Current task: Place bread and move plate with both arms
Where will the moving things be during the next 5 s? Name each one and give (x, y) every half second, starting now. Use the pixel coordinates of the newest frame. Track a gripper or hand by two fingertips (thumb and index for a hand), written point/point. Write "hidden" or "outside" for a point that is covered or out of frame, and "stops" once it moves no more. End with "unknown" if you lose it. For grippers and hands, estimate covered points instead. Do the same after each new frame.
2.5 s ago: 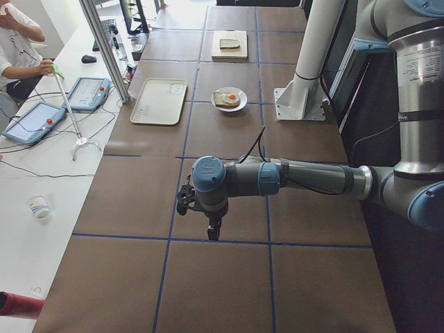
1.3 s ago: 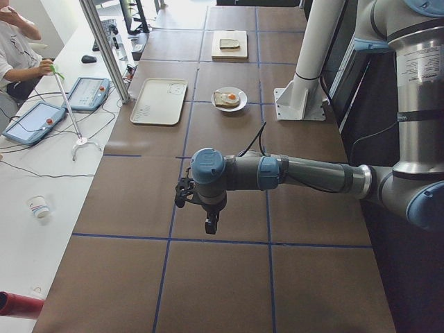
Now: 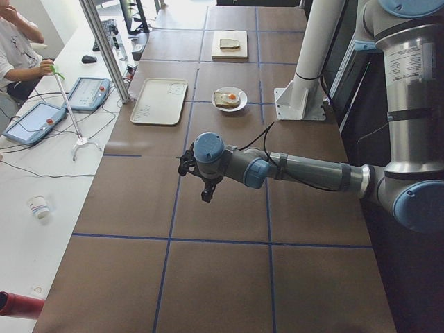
plain bread slice: (230, 44) (230, 44) (230, 44) (230, 44) (230, 44) (230, 44) (230, 44) (230, 44) (230, 45) (226, 48) (225, 59)
hand in image (person's left) on the right: (10, 7)/(1, 9) (9, 7)/(1, 9) (9, 7)/(1, 9) (9, 7)/(1, 8) (8, 8)/(1, 10) (8, 9)/(1, 11) (7, 10)/(1, 13) (7, 11)/(1, 14) (18, 19)/(21, 23) (30, 24)/(39, 28) (41, 32)/(48, 35)
robot's left gripper: (210, 197)/(218, 176) (219, 160)/(223, 141) (223, 145)/(225, 128) (221, 140)/(224, 122) (220, 133)/(222, 115) (220, 131)/(223, 113) stops
robot's right gripper: (235, 7)/(234, 1) (235, 7)/(234, 2) (234, 11)/(232, 6) (229, 25)/(229, 21) (227, 35)/(228, 31) (228, 40)/(229, 37) (229, 43)/(230, 41) (229, 44)/(229, 43) (229, 44)/(229, 43) (226, 43)/(226, 43) (219, 45)/(219, 45)

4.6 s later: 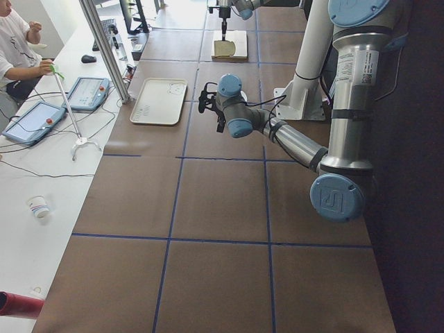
plain bread slice: (224, 49) (225, 63) (226, 78) hidden hidden hidden hidden hidden hidden hidden (228, 96)
hand in image (person's left) on the right: (31, 24)/(39, 27) (46, 36)/(52, 38) (61, 48)/(65, 49) stops
robot's left gripper: (220, 129)/(223, 111) (220, 129)/(223, 111) (220, 129)/(223, 111) (221, 127)/(224, 109) (221, 127)/(225, 109) (222, 128)/(225, 110) (222, 128)/(225, 110) (222, 128)/(225, 110) (223, 128)/(226, 110) (232, 123)/(231, 106) (238, 116)/(235, 100)
robot's right gripper: (224, 43)/(224, 43) (218, 49)/(218, 49) (225, 72)/(224, 72) (228, 84)/(228, 84) (228, 87)/(227, 87) (226, 89)/(226, 89) (227, 91)/(227, 91) (227, 91)/(227, 91) (226, 90)/(225, 90) (222, 76)/(221, 76) (219, 58)/(220, 57)

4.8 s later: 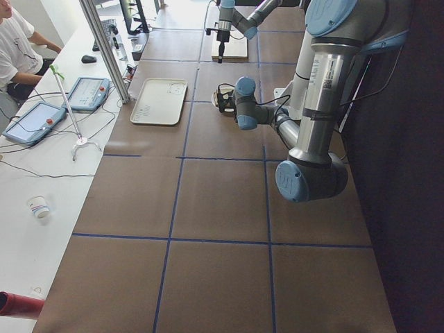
plain bread slice: (228, 96) (228, 96) (228, 96) (228, 96) (228, 96) (228, 96) (228, 96) (228, 96) (225, 93) (222, 90) (196, 88)
white plate with egg toast: (229, 99) (229, 99) (229, 99) (229, 99) (229, 99) (229, 99) (229, 99) (229, 99) (227, 97) (223, 94) (197, 92)
hand in image (person's right) on the left: outside outside outside (34, 34)/(44, 41) (17, 26)/(25, 26) (13, 22)/(19, 20) (12, 21)/(18, 19) (11, 20)/(17, 18) outside outside outside
hand in image (person's left) on the right: (58, 50)/(62, 51) (58, 50)/(62, 51) (58, 50)/(62, 51) (58, 50)/(62, 51) (58, 50)/(62, 51) (58, 50)/(62, 51) (58, 50)/(62, 51) (58, 50)/(62, 51) (58, 49)/(63, 51) (60, 48)/(64, 50) (37, 32)/(37, 34)
robot's left gripper: (236, 119)/(233, 103) (238, 113)/(233, 99) (240, 114)/(235, 100) (241, 118)/(236, 106) (240, 115)/(236, 104) (239, 113)/(236, 105) (238, 113)/(236, 106) (237, 111)/(235, 106) (235, 109)/(234, 108) (229, 104)/(229, 103) (209, 91)/(209, 90)
robot's right gripper: (220, 66)/(220, 65) (221, 51)/(223, 50) (223, 47)/(225, 45) (224, 46)/(226, 45) (224, 46)/(226, 45) (225, 46)/(227, 45) (225, 46)/(227, 44) (225, 46)/(227, 44) (225, 46)/(227, 44) (225, 46)/(227, 44) (228, 43)/(230, 41)

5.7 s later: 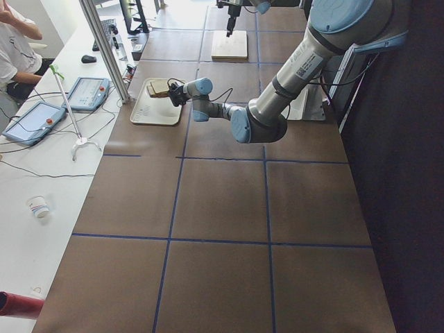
robot's left gripper: (172, 97)/(172, 97) (166, 104)/(166, 104) (167, 104)/(166, 103) (170, 103)/(169, 103) (173, 108)/(171, 105) (175, 110)/(172, 105) (175, 110)/(171, 104) (176, 113)/(174, 104) (171, 145)/(171, 133) (157, 194)/(164, 181) (170, 225)/(180, 208)
robot's right gripper: (228, 40)/(230, 38) (228, 39)/(230, 37) (228, 39)/(231, 36) (228, 39)/(231, 36) (228, 39)/(231, 36) (228, 39)/(231, 36) (228, 38)/(231, 36) (226, 35)/(229, 33) (224, 27)/(225, 24) (225, 18)/(225, 13) (229, 8)/(228, 3)

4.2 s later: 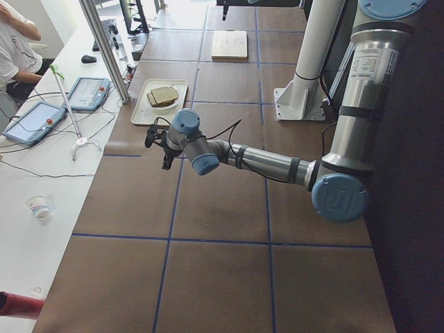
hand in image (person's left) on the right: (6, 10)/(1, 11) (7, 10)/(1, 10) (8, 9)/(1, 9) (8, 10)/(1, 11) (8, 11)/(1, 12) (10, 15)/(6, 17) (12, 19)/(10, 22) (42, 27)/(44, 30) (57, 36)/(61, 39) (62, 46)/(66, 46) (61, 47)/(65, 48)
robot's left gripper: (165, 166)/(169, 154) (157, 214)/(167, 199) (185, 231)/(194, 210) (208, 243)/(216, 218) (213, 242)/(219, 216) (211, 242)/(214, 216) (208, 241)/(209, 215) (207, 240)/(209, 214) (207, 240)/(210, 215) (208, 241)/(211, 215) (212, 242)/(214, 216)
robot's right gripper: (224, 23)/(225, 20) (227, 13)/(226, 8) (230, 6)/(229, 1) (232, 7)/(230, 2) (232, 8)/(231, 3) (232, 10)/(230, 5) stops

